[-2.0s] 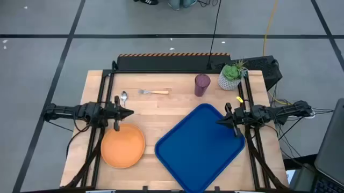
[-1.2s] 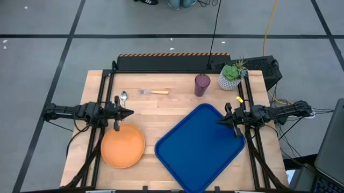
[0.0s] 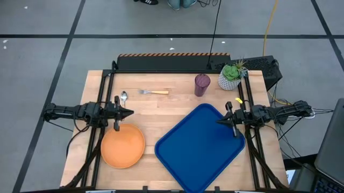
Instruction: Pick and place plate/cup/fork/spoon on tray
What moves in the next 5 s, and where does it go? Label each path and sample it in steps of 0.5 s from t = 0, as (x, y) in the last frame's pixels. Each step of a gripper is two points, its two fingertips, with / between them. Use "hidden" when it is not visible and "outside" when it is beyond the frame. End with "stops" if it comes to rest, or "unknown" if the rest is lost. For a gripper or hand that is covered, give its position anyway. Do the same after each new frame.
purple cup: (202, 85) (202, 85) (202, 85) (202, 85) (202, 85) (202, 85) (202, 85) (202, 85) (204, 85) (206, 85) (210, 85)
robot's left gripper: (134, 112)/(134, 113) (134, 112)/(134, 113) (134, 112)/(134, 113) (130, 106)/(130, 107) (120, 100)/(119, 101) (124, 89)/(124, 90) (141, 91)/(141, 92) (144, 92)/(144, 93) stops
robot's right gripper: (216, 121)/(216, 121) (218, 120)/(218, 120) (220, 117)/(220, 117) (219, 119)/(219, 119) (258, 108)/(258, 107) (204, 98)/(205, 96) (203, 89)/(203, 83) (202, 91)/(202, 85) (204, 90)/(205, 85) (206, 91)/(206, 87) (212, 87)/(212, 87)

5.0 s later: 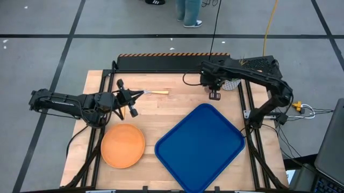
purple cup: (211, 85) (211, 99) (208, 106) stops
robot's left gripper: (144, 91)/(144, 92) (143, 88)/(144, 89) (143, 88)/(144, 89) (144, 89)/(144, 90) (144, 89)/(144, 90) (144, 89)/(144, 90) (144, 89)/(144, 90) (144, 88)/(145, 89) (130, 78)/(130, 79) (136, 85)/(137, 86) (146, 108)/(146, 109)
robot's right gripper: (212, 88)/(212, 88) (212, 107)/(212, 107) (208, 112)/(208, 112) (208, 111)/(208, 111) (208, 112)/(208, 112) (205, 114)/(206, 112) (207, 114)/(209, 108) (185, 104)/(186, 98) (174, 100)/(175, 93) (173, 99)/(174, 92) (181, 117)/(180, 109)

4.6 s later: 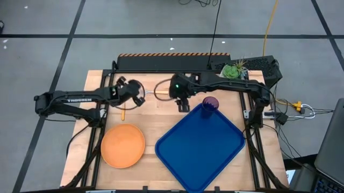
robot's left gripper: (139, 86)/(140, 87) (145, 113)/(145, 114) (138, 129)/(137, 131) (138, 126)/(134, 133) (139, 124)/(135, 131) (137, 127)/(135, 129) (137, 126)/(135, 128) (137, 125)/(135, 126) (136, 126)/(135, 127) (137, 126)/(137, 126) (137, 124)/(137, 124)
robot's right gripper: (175, 102)/(175, 95) (182, 120)/(181, 112) (193, 127)/(193, 119) (202, 127)/(202, 119) (221, 134)/(222, 128) (229, 138)/(232, 132) (230, 141)/(233, 135) (235, 138)/(238, 133) (233, 135)/(236, 130) (238, 143)/(240, 141) (238, 155)/(238, 155)

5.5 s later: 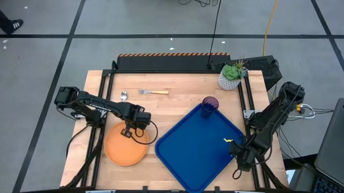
purple cup: (210, 107) (210, 107) (210, 107) (210, 107) (211, 106) (215, 103) (218, 101) (218, 100) (217, 100) (210, 99) (203, 99)
orange plate: (126, 143) (126, 143) (126, 143) (128, 144) (131, 144) (136, 144) (142, 144) (151, 138) (162, 131) (165, 133) (168, 135)
blue tray: (200, 147) (200, 147) (200, 147) (200, 147) (200, 146) (201, 141) (201, 136) (199, 134) (195, 132) (189, 131) (182, 131)
robot's left gripper: (136, 124)/(136, 124) (136, 124)/(136, 124) (136, 122)/(135, 122) (135, 122)/(135, 122) (137, 122)/(137, 123) (135, 127)/(135, 128) (143, 123)/(142, 123) (146, 115)/(146, 115) (151, 112)/(151, 112) (152, 114)/(153, 114) (155, 119)/(155, 119)
robot's right gripper: (238, 157)/(238, 157) (239, 157)/(239, 154) (236, 157)/(233, 149) (237, 155)/(234, 148) (238, 154)/(236, 149) (236, 151)/(235, 149) (235, 151)/(234, 149) (231, 153)/(230, 151) (226, 153)/(225, 151) (221, 153)/(220, 151) (212, 152)/(211, 150)

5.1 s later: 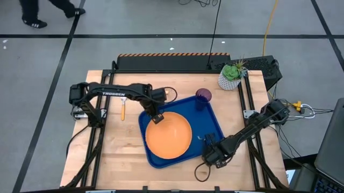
orange plate: (169, 135) (170, 130) (172, 128) stops
robot's left gripper: (156, 118)/(157, 118) (157, 113)/(157, 113) (159, 113)/(159, 113) (158, 110)/(159, 111) (159, 110)/(160, 111) (161, 107)/(161, 109) (164, 128)/(164, 130) (158, 130)/(158, 132) (151, 122)/(151, 124) (151, 122)/(152, 123) (147, 123)/(148, 125)
robot's right gripper: (210, 152)/(209, 150) (205, 151)/(205, 149) (204, 151)/(203, 149) (204, 151)/(203, 149) (204, 151)/(203, 149) (208, 152)/(207, 148) (209, 155)/(209, 150) (212, 140)/(212, 135) (218, 129)/(220, 125) (221, 133)/(222, 129) (218, 130)/(220, 127)

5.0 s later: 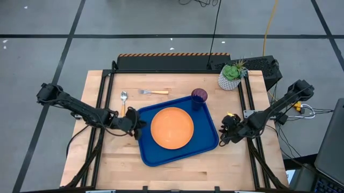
robot's left gripper: (147, 123)/(148, 125) (145, 128)/(145, 129) (144, 128)/(145, 130) (142, 128)/(143, 130) (140, 128)/(141, 129) (137, 122)/(138, 123) (137, 117)/(138, 118) (143, 114)/(144, 116) (129, 122)/(130, 123) (128, 127)/(130, 128) (132, 120)/(133, 121)
robot's right gripper: (218, 130)/(220, 127) (217, 131)/(219, 128) (215, 131)/(217, 128) (215, 133)/(217, 130) (214, 134)/(216, 131) (211, 137)/(213, 134) (211, 138)/(212, 135) (213, 138)/(214, 134) (213, 138)/(214, 134) (213, 138)/(214, 134) (211, 141)/(212, 138)

